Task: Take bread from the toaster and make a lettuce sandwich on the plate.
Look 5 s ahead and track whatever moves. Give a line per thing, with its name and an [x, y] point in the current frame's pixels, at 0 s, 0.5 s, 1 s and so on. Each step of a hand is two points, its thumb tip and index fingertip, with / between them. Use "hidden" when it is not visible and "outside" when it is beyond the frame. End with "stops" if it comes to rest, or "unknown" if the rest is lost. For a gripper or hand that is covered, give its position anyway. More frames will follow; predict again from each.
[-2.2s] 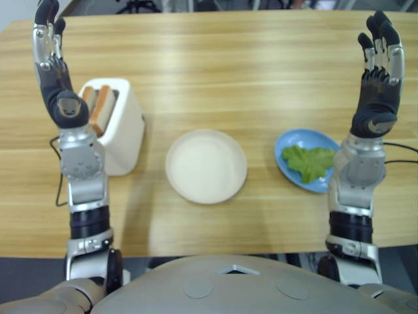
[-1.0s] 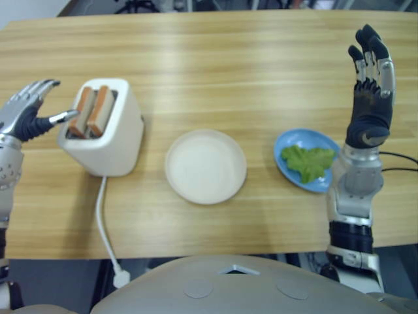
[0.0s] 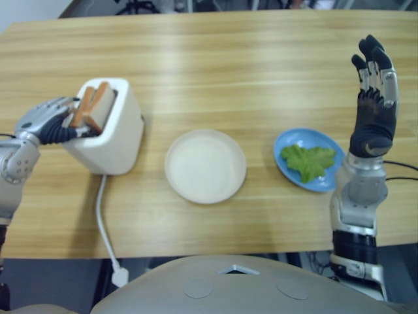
slice of bread: [86, 114] [84, 100] [83, 86] [81, 72] [137, 81] [192, 90] [205, 120] [207, 155] [206, 166] stops
left robot hand: [91, 131]/[80, 99] [84, 111]/[71, 85] [76, 92]/[63, 72] [68, 72]/[55, 58] [121, 79]/[111, 65] [174, 85]/[167, 72] [188, 112]/[182, 100] [193, 145]/[186, 134] [198, 148]/[192, 130] [175, 106]/[159, 64] [139, 63]/[110, 1]
right robot hand: [368, 149]/[376, 49] [371, 150]/[381, 50] [374, 151]/[385, 51] [377, 152]/[390, 52] [373, 146]/[385, 48] [370, 140]/[381, 43] [367, 138]/[377, 43] [365, 138]/[373, 44] [365, 139]/[372, 44] [345, 143]/[354, 73] [326, 155]/[332, 113]

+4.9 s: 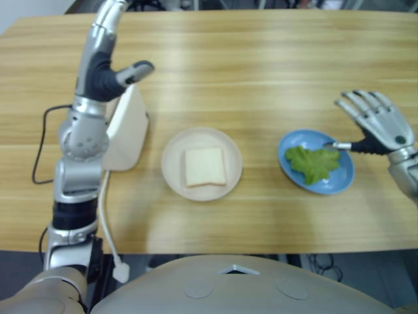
green lettuce leaf: [312, 164] [313, 164] [314, 164] [313, 162] [311, 159] [309, 149] [298, 141] [270, 129] [243, 116] [214, 127] [207, 130]
left robot hand: [152, 66]/[124, 1] [125, 61]/[95, 0] [125, 63]/[97, 0] [124, 64]/[99, 0] [122, 63]/[99, 0] [124, 62]/[100, 0] [129, 58]/[103, 0] [136, 56]/[109, 0] [143, 54]/[116, 0] [147, 55]/[121, 0] [151, 55]/[127, 0]
right robot hand: [324, 145]/[335, 102] [322, 172]/[317, 133] [320, 180]/[309, 143] [318, 175]/[309, 151] [313, 165]/[308, 155] [316, 156]/[311, 148] [309, 145]/[302, 137] [280, 131]/[272, 123] [251, 118]/[242, 109] [221, 127]/[214, 118] [214, 128]/[206, 120]

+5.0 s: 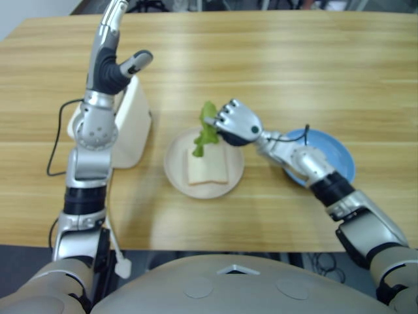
slice of bread: [112, 109] [112, 109] [112, 109] [112, 109] [113, 108] [114, 108] [114, 108] [115, 107] [117, 106] [120, 104] [125, 96]
green lettuce leaf: [207, 130] [205, 141] [212, 154] [217, 161] stops
left robot hand: [151, 55]/[127, 0] [152, 54]/[127, 0] [152, 54]/[128, 0] [153, 55]/[129, 0] [146, 54]/[125, 0] [130, 66]/[114, 19] [123, 101]/[110, 68] [119, 113]/[108, 88] [119, 111]/[108, 89] [119, 108]/[108, 91] [121, 96]/[112, 80]
right robot hand: [214, 128]/[206, 120] [210, 139]/[202, 130] [220, 165]/[208, 142] [226, 183]/[212, 150] [238, 172]/[227, 132] [264, 149]/[262, 100] [285, 150]/[291, 98] [294, 151]/[303, 98] [293, 153]/[303, 99] [293, 154]/[303, 101] [290, 150]/[298, 96]

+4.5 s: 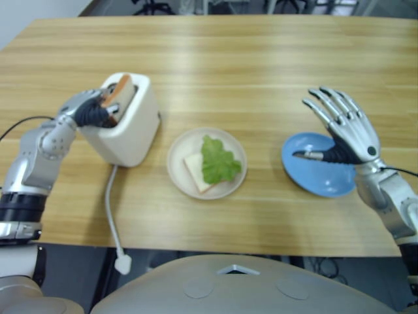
slice of bread: [206, 168] [206, 168] [206, 168] [206, 168] [206, 168] [206, 168] [206, 168] [206, 168] [208, 169] [211, 171] [213, 173]
slice of bread: [120, 104] [125, 96] [131, 88] [137, 80] [173, 94] [197, 108] [207, 120] [211, 129] [216, 139] [221, 148] [225, 157]
green lettuce leaf: [217, 161] [217, 161] [217, 161] [217, 161] [217, 161] [217, 161] [217, 161] [217, 161] [219, 163] [222, 166] [224, 168]
round beige plate: [205, 163] [205, 163] [205, 163] [205, 163] [205, 163] [205, 163] [205, 163] [205, 163] [207, 164] [210, 166] [212, 168]
left robot hand: [119, 108]/[108, 91] [121, 96]/[112, 80] [124, 84]/[116, 68] [127, 72]/[121, 57] [164, 86]/[161, 68] [191, 103]/[189, 86] [202, 117]/[201, 101] [208, 127]/[206, 113] [213, 141]/[211, 127] [217, 159]/[216, 143] [221, 174]/[220, 157]
right robot hand: [293, 154]/[303, 101] [290, 150]/[298, 96] [287, 145]/[294, 91] [285, 141]/[289, 86] [276, 130]/[274, 75] [269, 130]/[267, 79] [264, 135]/[259, 86] [263, 139]/[258, 91] [265, 140]/[258, 93] [267, 141]/[260, 92] [269, 142]/[262, 93]

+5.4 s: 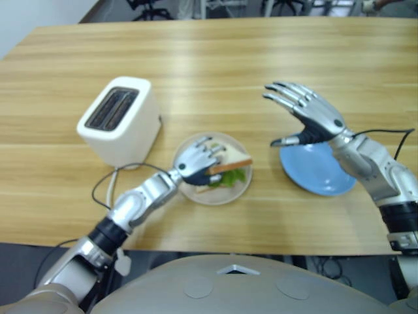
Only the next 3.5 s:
slice of bread: [212, 173] [202, 164] [202, 153] [202, 143] [202, 143] [202, 143] [206, 139] [212, 133]
slice of bread: [225, 159] [212, 160] [212, 150] [212, 141] [212, 141] [212, 141] [215, 136] [219, 130]
green lettuce leaf: [223, 167] [213, 159] [212, 150] [212, 142] [212, 142] [212, 142] [215, 138] [220, 133]
round beige plate: [212, 168] [201, 160] [201, 152] [201, 145] [201, 145] [201, 145] [205, 139] [210, 133]
left robot hand: [221, 177]/[221, 159] [210, 187]/[208, 162] [210, 179]/[212, 145] [210, 171]/[215, 127] [176, 161]/[178, 133] [175, 178]/[177, 165] [184, 183]/[189, 164] [194, 184]/[202, 154]
right robot hand: [271, 144]/[263, 96] [276, 149]/[268, 101] [281, 153]/[273, 106] [285, 156]/[278, 110] [272, 168]/[268, 150] [241, 181]/[236, 170] [241, 174]/[235, 153] [249, 161]/[244, 127]

